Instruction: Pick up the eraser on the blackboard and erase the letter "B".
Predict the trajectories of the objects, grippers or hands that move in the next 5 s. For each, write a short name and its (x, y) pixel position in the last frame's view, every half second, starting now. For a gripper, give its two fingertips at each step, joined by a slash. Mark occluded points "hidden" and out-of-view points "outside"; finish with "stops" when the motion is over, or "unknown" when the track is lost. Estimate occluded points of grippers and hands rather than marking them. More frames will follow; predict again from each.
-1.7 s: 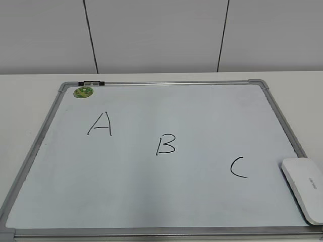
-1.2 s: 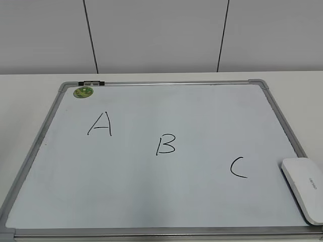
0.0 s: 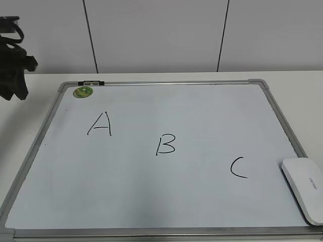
robot's left gripper: (26, 93)/(39, 93) (40, 120)/(52, 120) (44, 130)/(56, 130) (46, 132)/(57, 132) (49, 132)/(58, 132) (53, 132)/(54, 132) stops
robot's right gripper: outside outside outside outside outside outside outside outside outside (306, 181)/outside (293, 188)/outside

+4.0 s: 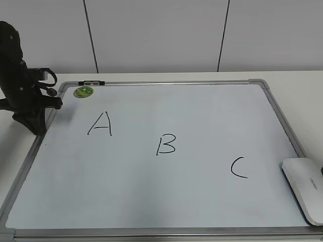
white board eraser: (307, 191) (307, 191) (307, 191) (307, 191) (307, 191) (283, 150) (225, 136) (187, 132) (175, 139) (151, 156) (158, 148)
robot's right gripper: outside (306, 181)/outside (293, 188)/outside (288, 193)/(321, 190) (291, 193)/(318, 190) (267, 153)/(293, 150) (194, 127)/(215, 122) (177, 135)/(197, 129) (163, 143)/(182, 135) (125, 165)/(146, 155) (135, 147)/(156, 137)

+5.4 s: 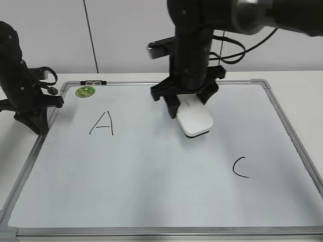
white board eraser: (191, 114) (266, 135) (299, 139) (288, 131) (288, 130) (287, 132) (283, 134) stops
robot's left gripper: (55, 132)/(58, 131) (55, 132)/(59, 131) (56, 131)/(60, 131) (57, 131)/(60, 131) (57, 131)/(61, 131) (56, 130)/(61, 129) (56, 130)/(61, 130) (55, 131)/(60, 130) (55, 131)/(61, 131) (45, 117)/(59, 117) (26, 87)/(43, 87)
robot's right gripper: (173, 114)/(195, 106) (257, 129)/(283, 123) (280, 139)/(306, 138) (271, 132)/(295, 132) (274, 130)/(297, 129) (271, 135)/(293, 134) (268, 134)/(290, 133) (267, 133)/(289, 131) (266, 132)/(291, 130) (268, 129)/(294, 127) (276, 113)/(303, 112)

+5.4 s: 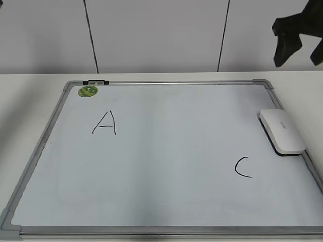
robot's left gripper: outside/(13, 39) outside outside outside stops
robot's right gripper: (279, 66)/(310, 64) (307, 58)/outside outside outside outside outside outside outside outside stops

